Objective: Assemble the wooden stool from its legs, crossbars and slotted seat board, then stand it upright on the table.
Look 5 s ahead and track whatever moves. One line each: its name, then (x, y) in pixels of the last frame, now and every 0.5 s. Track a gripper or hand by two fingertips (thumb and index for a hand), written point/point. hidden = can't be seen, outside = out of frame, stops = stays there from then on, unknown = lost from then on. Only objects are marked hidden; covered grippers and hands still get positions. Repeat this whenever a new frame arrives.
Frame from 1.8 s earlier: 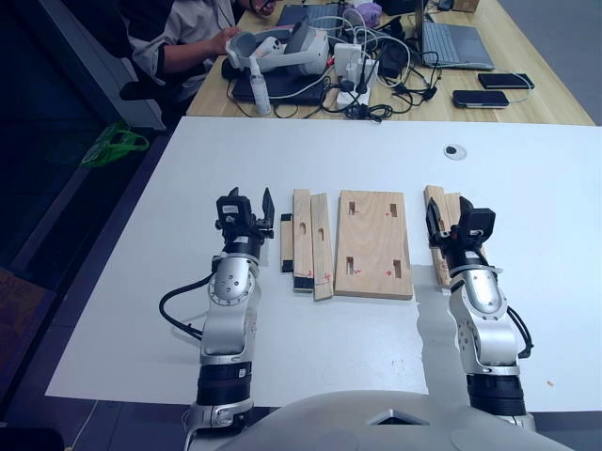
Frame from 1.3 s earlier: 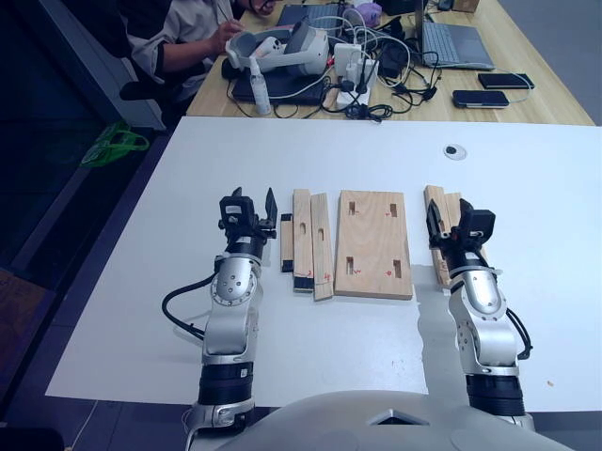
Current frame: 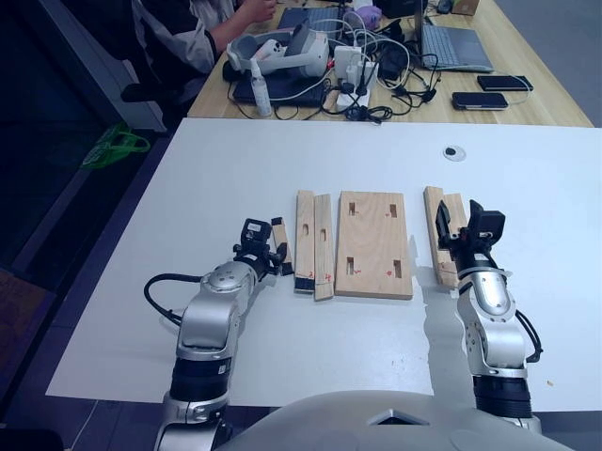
short wooden crossbar with black ends: (281, 246) (260, 217) (239, 188) (340, 105) (389, 117) (405, 132) (463, 172) (497, 200) (491, 210) (485, 213) (481, 214)
left gripper: (266, 243)/(284, 244) (249, 220)/(264, 223) (232, 197)/(243, 202) (326, 113)/(338, 125) (370, 121)/(382, 139) (365, 124)/(380, 143) (320, 101)/(345, 119) (287, 85)/(318, 100) (277, 83)/(309, 94) stops
right gripper: (441, 199)/(471, 199) (455, 179)/(485, 181) (469, 159)/(499, 163) (426, 87)/(451, 90) (399, 91)/(420, 94) (421, 102)/(433, 101) (478, 149)/(489, 148) (510, 181)/(521, 180) (503, 190)/(515, 189) (495, 194)/(507, 193) (487, 195)/(500, 193)

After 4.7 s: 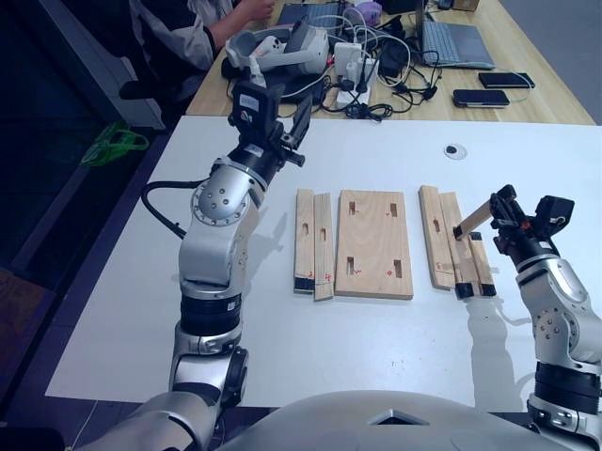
short wooden crossbar with black ends: (483, 213) (479, 214) (482, 212) (482, 211) (479, 212) (478, 212) (478, 211) (481, 212) (478, 211) (454, 217) (421, 226)
right gripper: (493, 195)/(505, 193) (483, 195)/(497, 193) (476, 210)/(493, 209) (484, 188)/(512, 188) (499, 125)/(540, 125) (486, 110)/(525, 111) (474, 129)/(508, 131) (469, 139)/(502, 139) (476, 160)/(502, 166) (471, 178)/(498, 181) (447, 162)/(475, 161)

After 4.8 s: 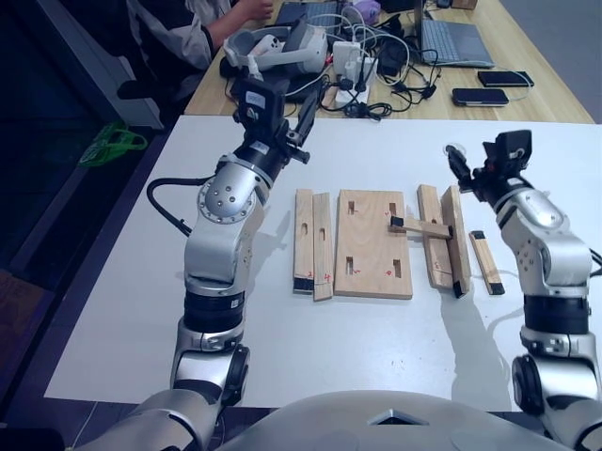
short wooden crossbar with black ends: (421, 226) (421, 226) (429, 232) (437, 203) (400, 184) (350, 198) (322, 201) (316, 187) (421, 202) (441, 219) (456, 228)
wooden leg with black taped end: (456, 241) (457, 241) (464, 240) (472, 205) (431, 176) (378, 169) (349, 155) (350, 150) (453, 212) (472, 229) (485, 240)
left gripper: (289, 82)/(319, 89) (295, 83)/(324, 93) (298, 83)/(326, 94) (294, 78)/(323, 88) (270, 65)/(299, 75) (300, 72)/(328, 82) (325, 75)/(355, 87) (331, 31)/(363, 39) (203, 61)/(230, 47) (203, 78)/(227, 64) (205, 93)/(226, 78)
right gripper: (449, 146)/(484, 142) (445, 187)/(461, 190) (444, 200)/(452, 205) (457, 159)/(465, 163) (426, 121)/(438, 121) (366, 116)/(383, 109) (340, 116)/(363, 103) (354, 120)/(374, 108) (498, 190)/(513, 188) (520, 204)/(536, 201) (535, 214)/(551, 210)

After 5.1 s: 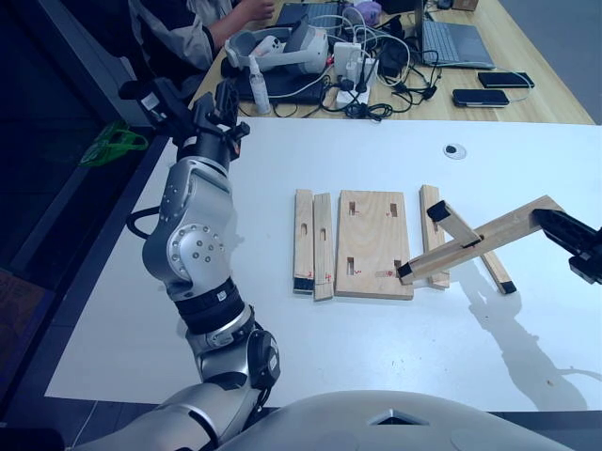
short wooden crossbar with black ends: (454, 225) (436, 216) (406, 217) (421, 201) (417, 225) (419, 207) (420, 203) (416, 203) (404, 201) (390, 198) (390, 198)
wooden leg with black taped end: (483, 238) (469, 227) (451, 210) (469, 197) (468, 209) (470, 192) (470, 189) (468, 189) (457, 191) (444, 192) (444, 192)
slotted wooden seat board: (373, 244) (370, 245) (367, 245) (389, 234) (388, 237) (391, 223) (391, 220) (389, 220) (384, 218) (377, 216) (377, 216)
wooden leg marked 3: (435, 236) (435, 236) (435, 236) (447, 236) stops
left gripper: (207, 93)/(229, 79) (206, 92)/(228, 78) (201, 90)/(223, 76) (196, 87)/(219, 74) (196, 87)/(220, 73) (198, 85)/(222, 72) (197, 83)/(220, 71) (191, 88)/(216, 76) (216, 117)/(239, 110) (263, 166)/(280, 165) (297, 221)/(306, 219)
right gripper: (532, 213)/(548, 210) (511, 198)/(528, 195) (479, 173)/(499, 172) (490, 160)/(514, 161) (486, 186)/(515, 183) (484, 168)/(513, 169) (563, 57)/(584, 56) (492, 160)/(514, 157) (437, 226)/(461, 220) (429, 223)/(453, 216) (449, 200)/(476, 192)

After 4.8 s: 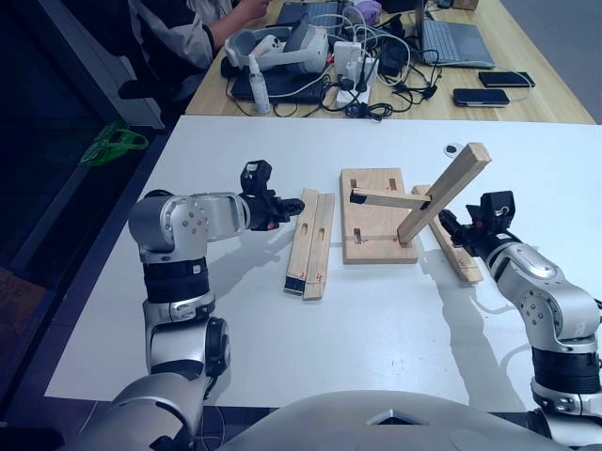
black-tipped wooden leg marked 2: (303, 241) (303, 241) (304, 241) (293, 244) (286, 235) (286, 234) (288, 234) (274, 106) hidden hidden hidden
left gripper: (295, 206)/(305, 205) (299, 243)/(308, 241) (300, 259)/(309, 256) (283, 266)/(293, 261) (273, 256)/(282, 250) (278, 257)/(289, 251) (282, 258)/(293, 251) (254, 138)/(274, 143) (312, 23)/(345, 29) (371, 0)/(404, 0) (382, 12)/(412, 18)
right gripper: (441, 211)/(468, 206) (461, 184)/(489, 171) (465, 176)/(494, 162) (464, 173)/(493, 159) (465, 173)/(494, 159) (465, 171)/(494, 156) (466, 169)/(495, 154) (537, 95)/(559, 84) outside outside outside

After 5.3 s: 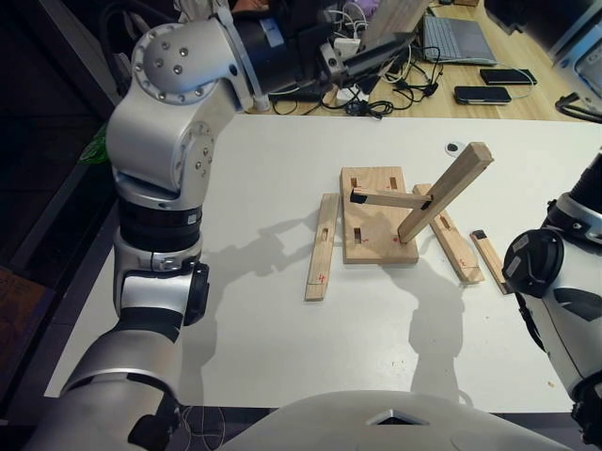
black-tipped wooden leg marked 2: (403, 9) (410, 23) (355, 60) (355, 65) (351, 63) (348, 61) (264, 70) (246, 108) (269, 109) (303, 163) (291, 185)
left gripper: (388, 23)/(416, 36) outside (343, 0)/(371, 0) (340, 0)/(363, 0) (324, 0)/(346, 0) (309, 0)/(329, 0) (235, 16)/(258, 16) (212, 54)/(232, 56) (237, 55)/(258, 57) (274, 111)/(293, 115) (261, 140)/(279, 142)
right gripper: outside outside (341, 54)/(367, 24) (346, 65)/(371, 29) (363, 56)/(379, 15) (380, 47)/(388, 0) outside (463, 214)/(488, 201) (405, 257)/(423, 240) (382, 256)/(400, 243) (391, 249)/(411, 237)
hand on the left: outside (255, 14)/(266, 21) (258, 13)/(269, 20) outside outside outside (259, 0)/(269, 4) stops

